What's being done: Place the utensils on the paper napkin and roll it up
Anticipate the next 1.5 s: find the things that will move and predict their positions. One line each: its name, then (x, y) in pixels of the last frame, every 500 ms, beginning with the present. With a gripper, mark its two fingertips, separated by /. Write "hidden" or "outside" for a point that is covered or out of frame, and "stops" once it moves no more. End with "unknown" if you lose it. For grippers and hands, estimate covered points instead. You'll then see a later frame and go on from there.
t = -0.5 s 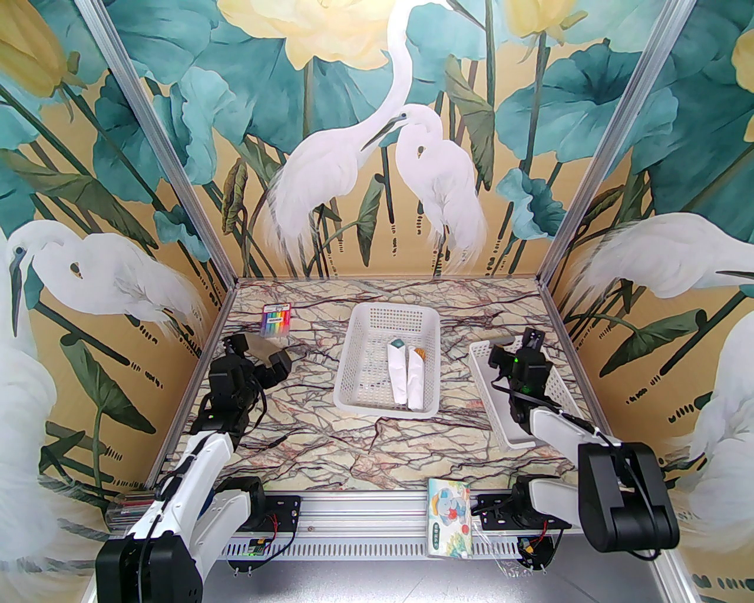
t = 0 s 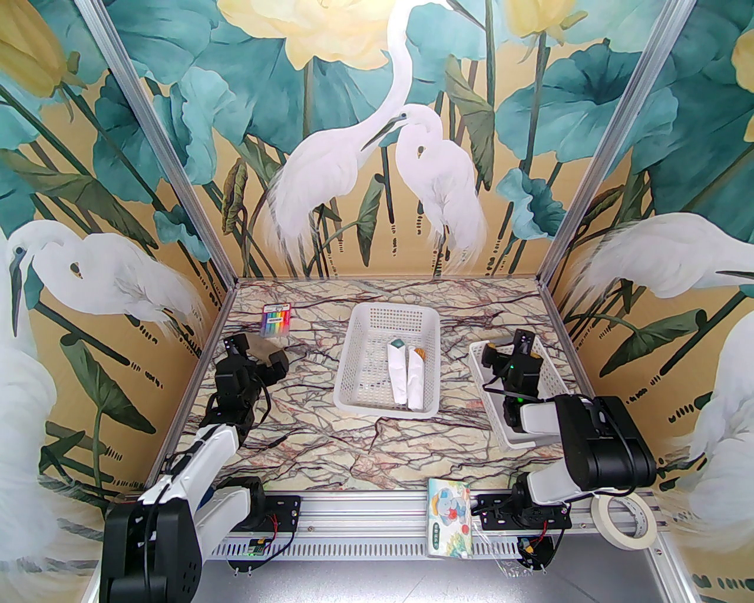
left gripper: (243, 352)/(258, 365) (253, 349)/(267, 359) (259, 348)/(273, 358) (262, 344)/(276, 355)

